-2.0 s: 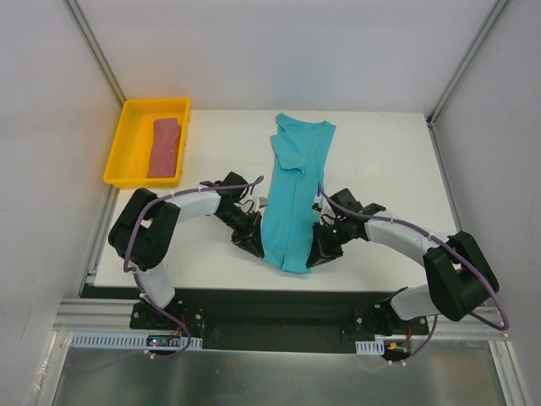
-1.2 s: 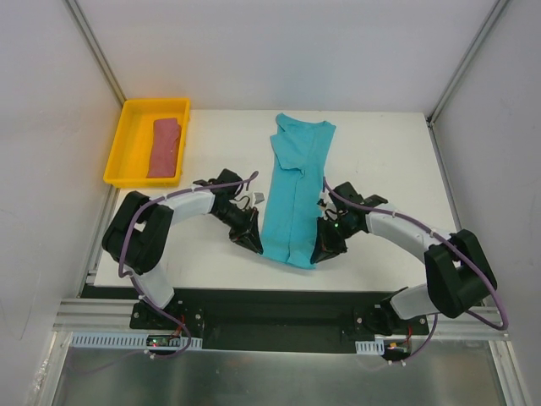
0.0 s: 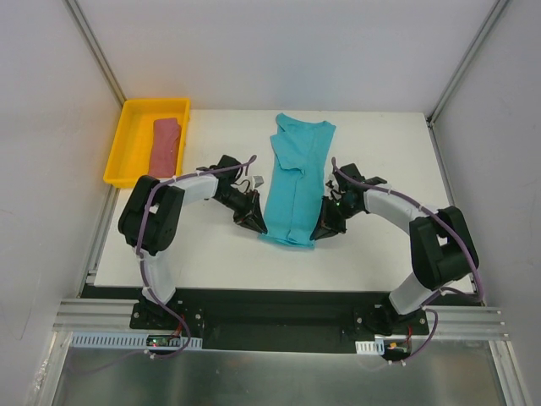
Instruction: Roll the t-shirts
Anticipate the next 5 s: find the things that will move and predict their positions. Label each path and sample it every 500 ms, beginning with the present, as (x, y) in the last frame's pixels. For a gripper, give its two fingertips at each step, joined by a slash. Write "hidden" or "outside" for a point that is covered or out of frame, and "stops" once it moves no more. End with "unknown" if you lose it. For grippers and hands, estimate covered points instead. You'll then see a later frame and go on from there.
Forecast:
robot's left gripper: (267, 231)/(268, 231) (262, 219)/(268, 216) (261, 212)/(265, 224) (272, 228)/(268, 241) (275, 239)/(275, 241) (280, 245)/(281, 246) (280, 242)/(281, 242) (280, 236)/(281, 236) (268, 237)/(272, 238) (255, 237)/(258, 260) (268, 232)/(269, 254)
robot's right gripper: (311, 238)/(312, 238) (308, 227)/(318, 232) (327, 203)/(343, 201) (347, 198)/(367, 198) (352, 200)/(375, 196) (331, 247)/(342, 220) (312, 273)/(312, 242) (302, 262)/(304, 236) (304, 249)/(304, 247) (309, 247)/(310, 245) (311, 251)/(311, 249)

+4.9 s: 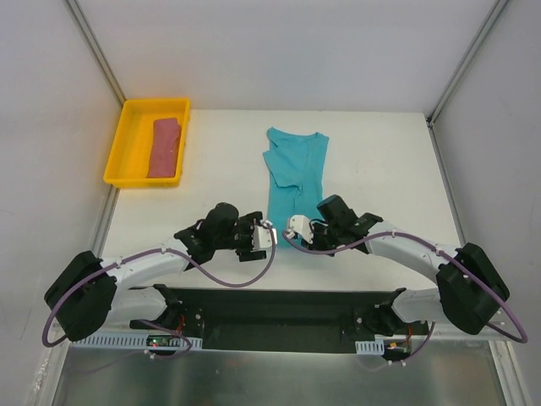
teal t-shirt: (296, 186) (296, 189) (298, 202) (298, 204) (298, 203) (297, 201) (297, 195) stops
robot's left gripper: (262, 226)/(265, 250) (275, 245)/(275, 249) (275, 252)/(275, 253) (275, 250)/(276, 250) (275, 243)/(275, 243) (258, 232)/(263, 239) (271, 237)/(269, 254) (274, 239)/(271, 250) (276, 246)/(276, 248) (283, 238)/(283, 239) (283, 241)/(284, 242)
robot's right gripper: (311, 251)/(311, 249) (313, 252)/(313, 250) (321, 262)/(321, 261) (321, 259)/(321, 259) (319, 253)/(319, 253) (314, 248)/(314, 248) (311, 243)/(311, 243) (310, 243)/(311, 243) (319, 211)/(325, 211) (337, 187)/(354, 165) (318, 254)/(320, 225)

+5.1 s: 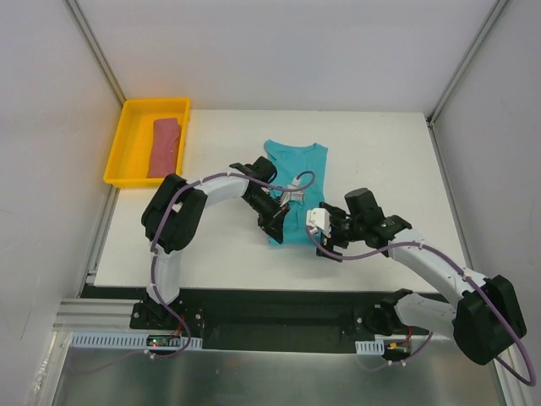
teal t-shirt: (297, 194) (296, 192) (298, 201) (298, 205) (298, 204) (298, 202) (298, 201) (298, 201) stops
robot's left gripper: (284, 241)/(284, 241) (281, 236)/(282, 237) (281, 231)/(281, 231) (279, 231)/(279, 231) (267, 222)/(270, 223) (273, 209)/(273, 223) (281, 225)/(278, 240) (281, 233)/(276, 249) (281, 235)/(281, 236) (282, 233)/(282, 234) (283, 230)/(284, 230)
robot's right gripper: (317, 253)/(318, 224) (312, 250)/(313, 226) (314, 246)/(314, 243) (318, 248)/(318, 247) (316, 241)/(316, 241) (315, 238)/(316, 239) (315, 238)/(316, 239) (315, 238)/(316, 238) (323, 217)/(327, 216) (336, 202)/(354, 180) (320, 245)/(326, 216)

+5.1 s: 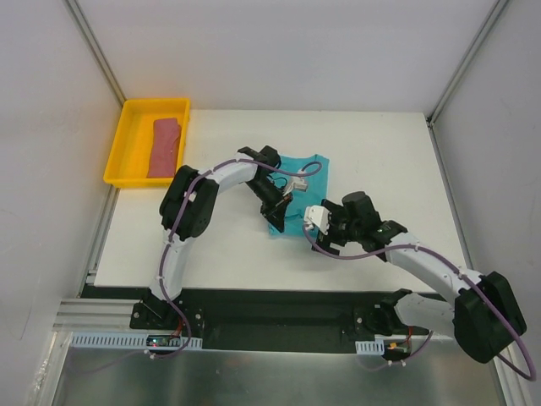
teal t-shirt: (298, 196) (297, 197) (296, 207) (297, 216) (295, 213) (294, 211) (293, 211) (293, 211) (294, 209) (291, 213) (290, 215)
robot's left gripper: (284, 230)/(284, 231) (284, 229)/(284, 229) (279, 236)/(279, 236) (278, 234)/(278, 233) (262, 214)/(264, 217) (278, 225)/(275, 239) (281, 227)/(277, 241) (280, 231)/(275, 247) (276, 232)/(275, 234) (279, 238)/(279, 240) (278, 240)/(278, 240)
robot's right gripper: (317, 246)/(322, 218) (316, 240)/(319, 225) (319, 247)/(319, 245) (321, 246)/(321, 245) (316, 237)/(316, 237) (315, 236)/(315, 236) (315, 237)/(315, 236) (314, 237)/(315, 236) (314, 235)/(316, 235) (348, 212)/(364, 191) (322, 252)/(324, 223)

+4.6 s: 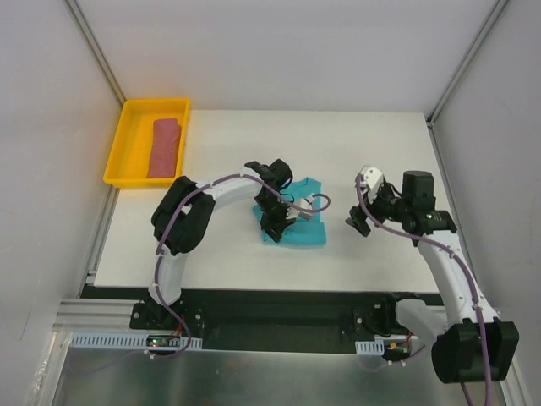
teal t-shirt: (291, 214) (290, 215) (288, 216) (289, 222) (288, 230) stops
robot's left gripper: (279, 239)/(279, 241) (278, 240)/(279, 241) (279, 240)/(279, 240) (276, 241)/(277, 241) (277, 246)/(277, 245) (258, 219)/(260, 218) (264, 240)/(262, 254) (273, 235)/(271, 250) (273, 238)/(269, 257) (273, 240)/(272, 244) (276, 239)/(276, 243)
robot's right gripper: (346, 220)/(362, 196) (320, 252)/(321, 222) (308, 244)/(305, 223) (309, 241)/(308, 237) (312, 252)/(311, 250) (307, 244)/(306, 243) (306, 243)/(307, 243) (306, 242)/(307, 242) (306, 242)/(307, 242) (305, 223)/(310, 222) (343, 188)/(362, 168)

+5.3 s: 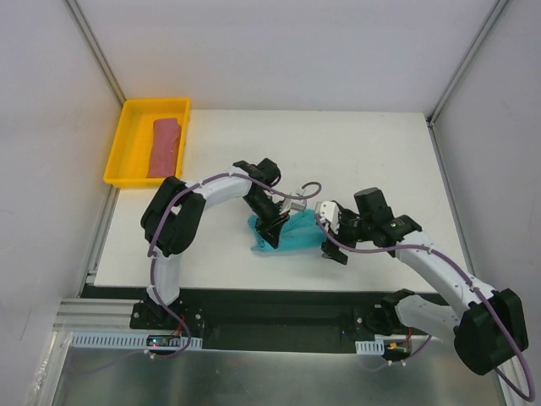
teal t-shirt: (287, 232) (288, 239) (288, 246) (288, 250) (287, 246) (287, 244) (287, 243) (287, 238) stops
robot's left gripper: (278, 244)/(278, 247) (278, 244)/(278, 246) (274, 242)/(274, 243) (271, 247)/(272, 247) (253, 227)/(256, 227) (268, 239)/(267, 253) (276, 243)/(273, 259) (279, 240)/(277, 253) (281, 238)/(280, 249) (275, 235)/(276, 241) (276, 239)/(277, 243)
robot's right gripper: (322, 255)/(328, 228) (311, 258)/(310, 229) (312, 248)/(311, 243) (314, 252)/(313, 250) (310, 246)/(310, 245) (308, 244)/(309, 244) (308, 244)/(309, 244) (302, 237)/(309, 240) (355, 198)/(366, 188) (332, 251)/(336, 222) (315, 245)/(311, 216)

